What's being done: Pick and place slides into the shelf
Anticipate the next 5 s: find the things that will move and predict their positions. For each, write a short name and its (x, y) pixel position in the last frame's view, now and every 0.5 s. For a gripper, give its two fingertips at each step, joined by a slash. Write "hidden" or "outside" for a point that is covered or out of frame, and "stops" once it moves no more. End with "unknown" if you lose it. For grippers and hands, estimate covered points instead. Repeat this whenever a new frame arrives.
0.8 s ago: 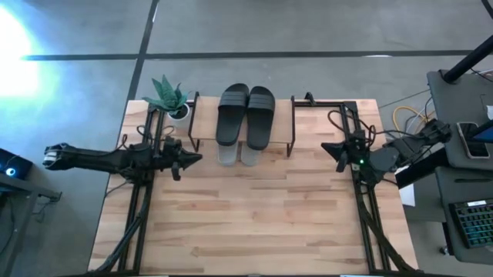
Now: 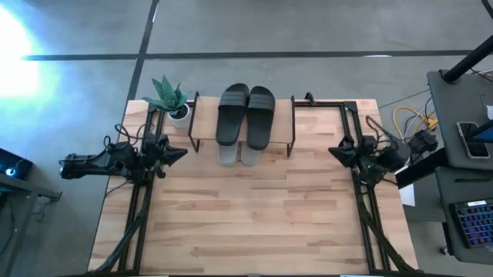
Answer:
robot's right gripper: (329, 148)/(329, 148) (307, 149)/(307, 149) (306, 142)/(306, 142) (315, 145)/(315, 145) (315, 149)/(315, 149) (311, 153)/(311, 153) stops

